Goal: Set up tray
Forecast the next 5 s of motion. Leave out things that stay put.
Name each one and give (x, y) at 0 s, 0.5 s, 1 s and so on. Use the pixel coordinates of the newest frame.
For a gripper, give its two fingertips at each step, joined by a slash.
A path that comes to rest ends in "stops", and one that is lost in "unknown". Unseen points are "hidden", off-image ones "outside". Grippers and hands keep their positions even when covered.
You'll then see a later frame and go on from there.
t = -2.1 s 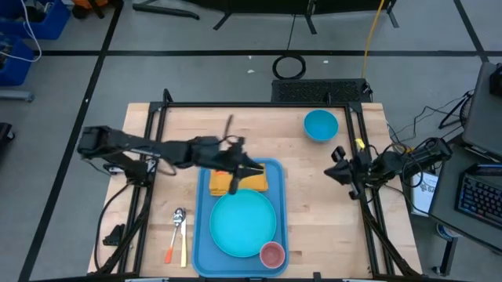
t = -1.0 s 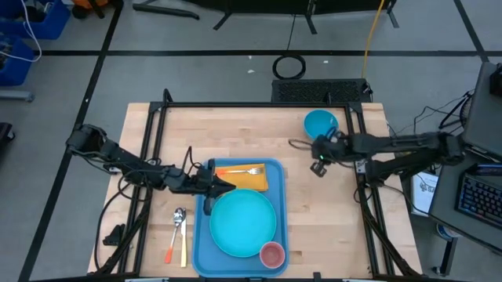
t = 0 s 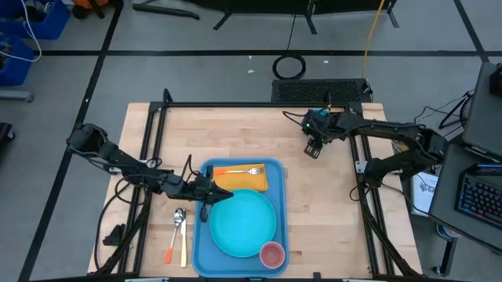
blue bowl: (321, 125) (321, 125) (312, 129) (283, 156) (262, 187) (253, 201) (247, 211) (242, 221) stops
robot's left gripper: (234, 195)/(234, 195) (234, 194)/(234, 196) (233, 197)/(233, 197) (234, 193)/(233, 195) (230, 191)/(230, 193) (217, 199)/(217, 201) (213, 200)/(213, 202) stops
robot's right gripper: (311, 141)/(315, 134) (311, 140)/(313, 137) (308, 142)/(308, 142) (285, 171)/(285, 170) (268, 210)/(268, 210) (257, 224)/(257, 224) (255, 236)/(255, 236) (257, 240)/(257, 240) (256, 240)/(256, 240) (257, 241)/(256, 240) (256, 238)/(254, 234)

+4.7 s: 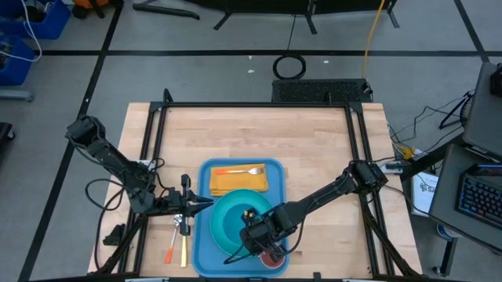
robot's left gripper: (213, 201)/(213, 203) (214, 201)/(214, 204) (211, 206)/(211, 209) (211, 207)/(211, 209) (211, 207)/(211, 210) (212, 208)/(212, 210) (212, 199)/(213, 201) (209, 189)/(209, 189) (196, 202)/(196, 202) (178, 225)/(178, 225) (172, 236)/(172, 236)
robot's right gripper: (256, 242)/(255, 240) (256, 238)/(254, 234) (267, 230)/(267, 230) (303, 204)/(303, 204) (323, 192)/(323, 192) (329, 189)/(329, 189) (324, 192)/(324, 192) stops

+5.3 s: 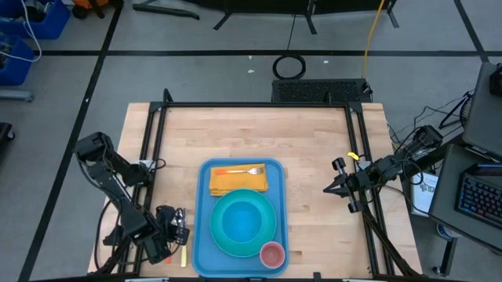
orange-handled spoon: (174, 234) (174, 234) (174, 234) (174, 234) (174, 234) (175, 233) (175, 230) (179, 217) (191, 195) (204, 173) (215, 166)
robot's left gripper: (176, 234)/(176, 234) (172, 233)/(179, 234) (171, 234)/(178, 236) (171, 234)/(177, 236) (173, 234)/(175, 234) (175, 233)/(175, 233) (177, 227)/(177, 227) (185, 217)/(186, 217) (195, 190)/(195, 190) (207, 168)/(208, 169) (222, 164)/(222, 164)

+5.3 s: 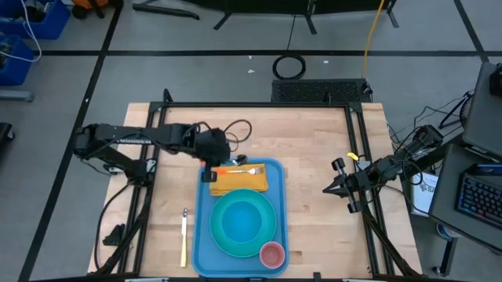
orange-handled spoon: (222, 161) (227, 169) (231, 174) (235, 177) (235, 179) (237, 178) stops
robot's left gripper: (226, 161)/(226, 161) (230, 170)/(229, 171) (233, 174)/(233, 175) (236, 177)/(236, 178) (236, 178)/(236, 179) (238, 178)/(238, 178) (240, 177)/(240, 178) (240, 177)/(240, 178) (240, 175)/(240, 176) (239, 170)/(239, 172) (229, 168)/(229, 169)

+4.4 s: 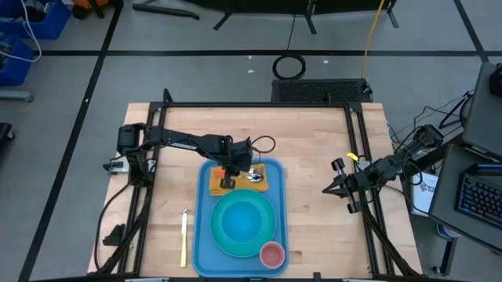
robot's left gripper: (240, 173)/(240, 174) (232, 167)/(232, 167) (221, 177)/(222, 178) (211, 203)/(211, 204) (195, 229)/(195, 229) (183, 242)/(191, 243) (178, 242)/(188, 243) (179, 242)/(189, 244) (179, 243)/(189, 245) (184, 243)/(187, 243) (183, 241)/(185, 241)

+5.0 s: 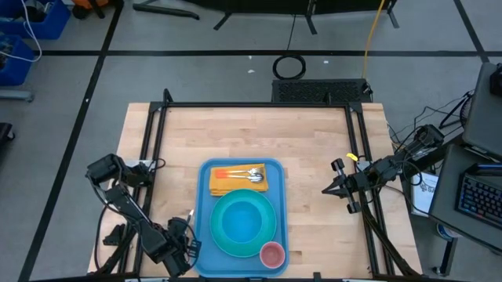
cream-handled knife: (183, 237) (179, 229) (177, 209) (187, 183) (211, 170) (223, 171) (227, 178) (229, 183) (233, 184) stops
robot's left gripper: (183, 241)/(185, 241) (179, 233)/(181, 234) (178, 212)/(180, 213) (189, 184)/(191, 185) (209, 168)/(210, 171) (220, 172)/(220, 174) (221, 177)/(221, 179) (222, 181)/(222, 183) (227, 184)/(226, 186) stops

